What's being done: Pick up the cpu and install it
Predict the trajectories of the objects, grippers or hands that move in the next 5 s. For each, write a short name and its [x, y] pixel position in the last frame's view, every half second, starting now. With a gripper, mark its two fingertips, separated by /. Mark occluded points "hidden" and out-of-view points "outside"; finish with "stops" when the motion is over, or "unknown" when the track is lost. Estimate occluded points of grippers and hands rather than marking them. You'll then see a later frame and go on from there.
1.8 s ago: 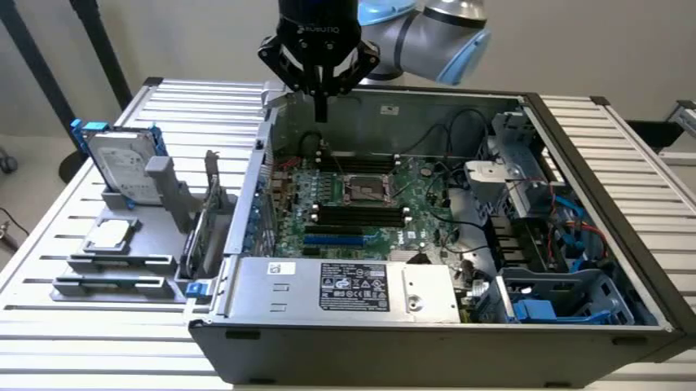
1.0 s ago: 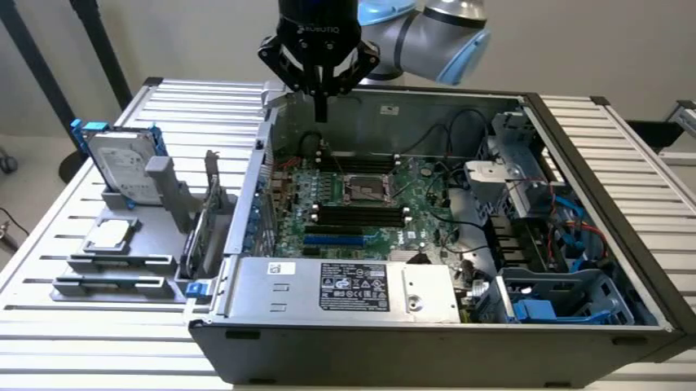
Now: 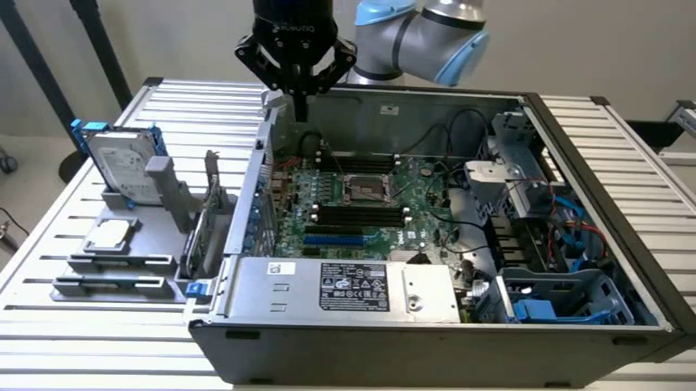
gripper: [301, 118]/[300, 118] [282, 118]/[282, 118] [264, 119]/[264, 119] [246, 119]/[245, 119] [228, 121]/[227, 121] [209, 122]/[208, 122] [190, 124]/[190, 124] [172, 126]/[172, 126] [154, 129]/[154, 129] [137, 132]/[137, 132] [120, 134]/[120, 134]

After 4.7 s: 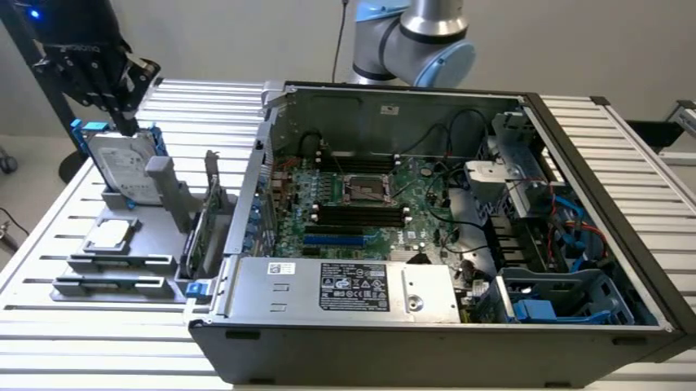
gripper: [130, 133]/[130, 133] [113, 136]/[113, 136] [97, 138]/[96, 138] [81, 140]/[80, 140] [80, 140]/[79, 140] [80, 140]/[79, 140] [80, 140]/[79, 140] [85, 141]/[74, 140] [94, 141]/[64, 139] [96, 143]/[62, 141] [97, 148]/[63, 146]

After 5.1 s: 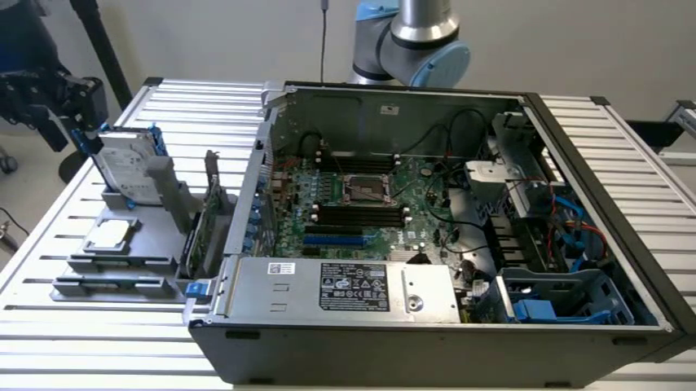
gripper: [97, 150]/[64, 147] [99, 156]/[65, 154] [100, 162]/[66, 161] [102, 168]/[68, 167] [104, 174]/[70, 173] [106, 179]/[73, 179] [110, 183]/[71, 183] [111, 190]/[73, 190] [113, 196]/[74, 196] [114, 202]/[77, 202] [117, 207]/[79, 207]

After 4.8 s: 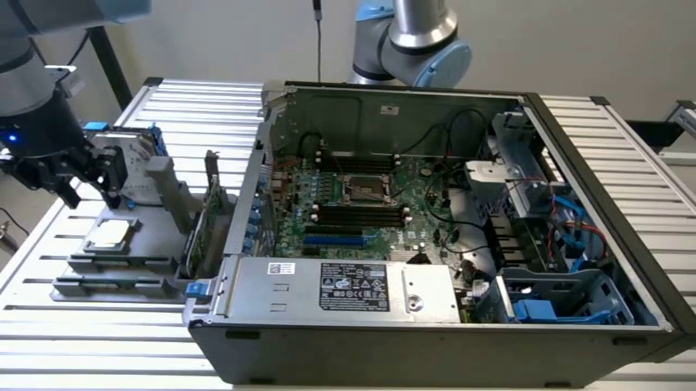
gripper: [116, 205]/[78, 205] [118, 209]/[81, 210] [120, 214]/[83, 214] [122, 218]/[86, 218] [124, 223]/[89, 222] [125, 226]/[90, 225] stops

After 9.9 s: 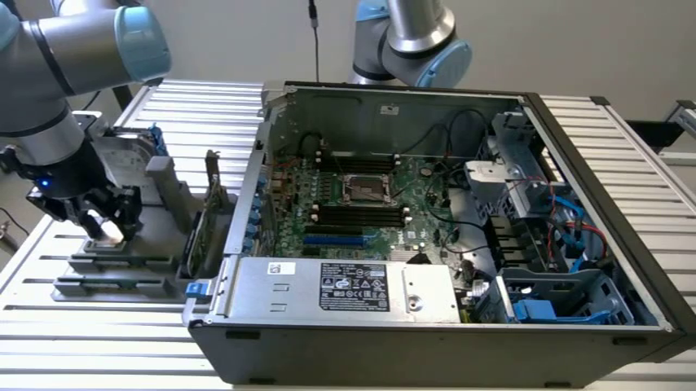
silver square CPU chip: [111, 234] [108, 229] [104, 222] [99, 211] [93, 199] [87, 188] [82, 176] [79, 163] [82, 149] [88, 135] [103, 125]
gripper: [129, 235]/[100, 235] [128, 233]/[98, 232] [124, 226]/[93, 226] [118, 217]/[86, 216] [112, 205]/[80, 204] [107, 192]/[73, 192] [103, 179]/[68, 179] [101, 166]/[65, 166] [104, 153]/[66, 152] [112, 140]/[73, 139] [126, 130]/[87, 129]

